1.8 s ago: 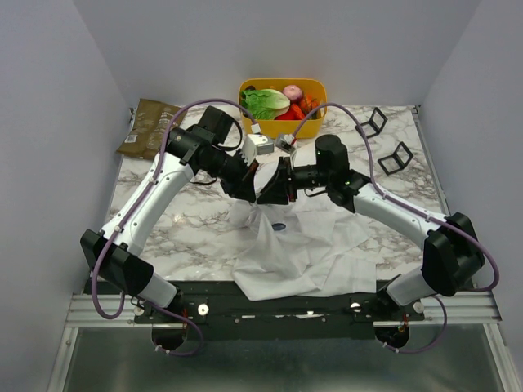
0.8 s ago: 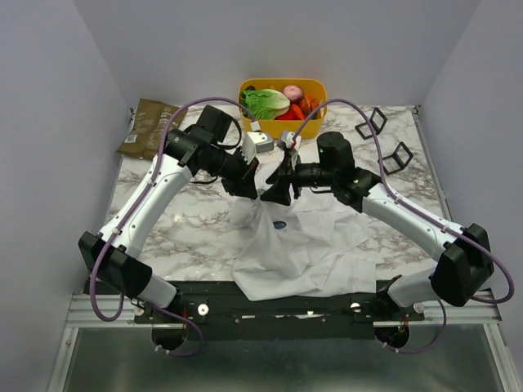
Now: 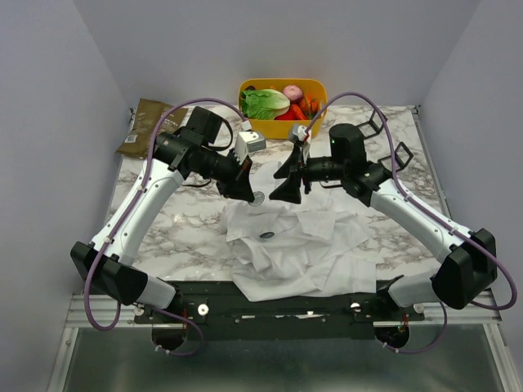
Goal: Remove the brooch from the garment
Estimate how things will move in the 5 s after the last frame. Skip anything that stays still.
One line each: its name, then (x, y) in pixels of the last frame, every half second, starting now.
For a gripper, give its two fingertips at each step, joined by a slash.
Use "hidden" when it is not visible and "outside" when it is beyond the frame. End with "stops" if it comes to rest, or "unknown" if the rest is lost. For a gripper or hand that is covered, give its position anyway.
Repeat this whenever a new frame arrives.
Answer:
round silver brooch: (257, 198) (257, 201) (257, 202) (257, 203) (257, 206) (257, 206) (257, 205) (255, 201) (255, 203) (257, 207) (258, 210)
robot's left gripper: (254, 199)/(254, 199) (255, 201)/(255, 201) (255, 202)/(255, 202) (256, 203)/(256, 203) (256, 206)/(256, 206) (256, 206)/(256, 206) (256, 206)/(256, 206) (254, 201)/(254, 201) (255, 204)/(255, 204) (256, 209)/(256, 209) (257, 210)/(257, 210)
robot's right gripper: (269, 196)/(273, 177) (266, 198)/(269, 181) (261, 202)/(261, 192) (261, 209)/(260, 193) (262, 207)/(261, 190) (258, 210)/(257, 196) (256, 208)/(256, 197) (253, 200)/(253, 198) (254, 206)/(254, 196) (266, 199)/(263, 185) (261, 219)/(258, 201)

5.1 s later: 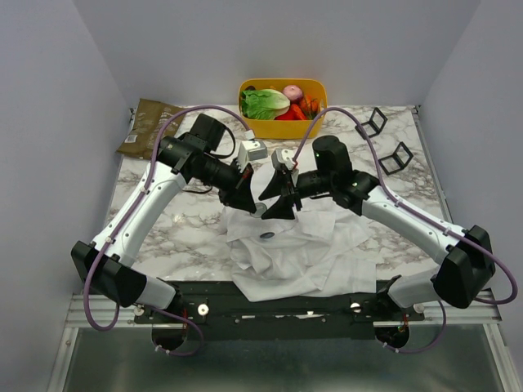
round silver brooch: (258, 210) (258, 210) (257, 210) (255, 209) (254, 207) (253, 205) (253, 204) (252, 203) (251, 202) stops
robot's left gripper: (257, 210)/(257, 210) (257, 210)/(257, 210) (257, 210)/(257, 210) (255, 210)/(255, 210) (254, 207)/(254, 207) (252, 205)/(252, 205) (252, 203)/(252, 203) stops
robot's right gripper: (261, 217)/(258, 200) (261, 213)/(258, 197) (259, 209)/(258, 196) (257, 209)/(255, 199) (255, 205)/(255, 199) (255, 200)/(255, 197) (255, 199)/(255, 195) stops

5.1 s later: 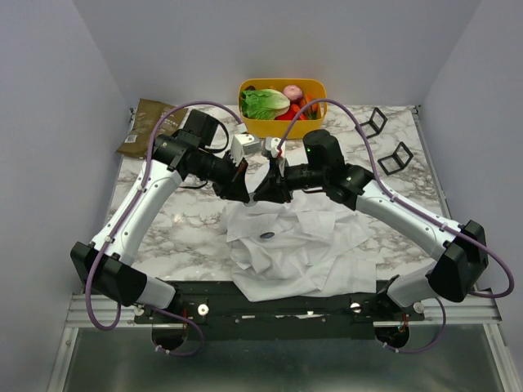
round silver brooch: (250, 199) (252, 201) (253, 202) (254, 206) (256, 212) stops
robot's left gripper: (251, 201)/(251, 201) (251, 200)/(251, 200) (252, 202)/(252, 202) (254, 208)/(254, 208) (254, 213)/(254, 213) stops
robot's right gripper: (254, 196)/(254, 192) (254, 196)/(255, 190) (256, 197)/(258, 187) (258, 205)/(258, 193) (263, 212)/(260, 200) (264, 216)/(261, 205) (261, 213)/(259, 200) (256, 216)/(254, 204) (255, 216)/(254, 207) (256, 219)/(254, 208) (259, 222)/(256, 211)

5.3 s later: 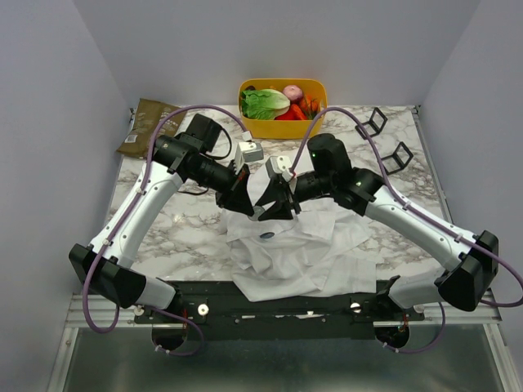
robot's left gripper: (254, 213)/(254, 213) (254, 213)/(254, 213) (254, 213)/(254, 213) (252, 211)/(252, 211) (252, 206)/(252, 206) (255, 202)/(255, 202) (255, 203)/(255, 203) (255, 209)/(255, 209) (253, 208)/(253, 208) (250, 204)/(250, 204) (251, 203)/(251, 203)
robot's right gripper: (258, 219)/(254, 207) (256, 217)/(254, 210) (254, 214)/(253, 209) (253, 209)/(252, 205) (252, 203)/(252, 201) (257, 196)/(257, 194) (264, 185)/(264, 183) (266, 193)/(266, 185) (268, 201)/(267, 196) (269, 207)/(268, 202) (262, 203)/(260, 196)

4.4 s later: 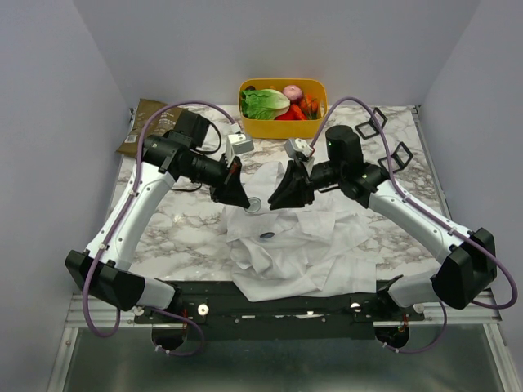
robot's right gripper: (269, 207)/(268, 203) (264, 201)/(263, 195) (256, 205)/(255, 200) (255, 203)/(255, 203) (254, 205)/(254, 205) (254, 206)/(254, 206) (253, 202)/(253, 202) (254, 204)/(254, 204) (254, 204)/(254, 204) (255, 207)/(253, 199) (255, 209)/(254, 200)

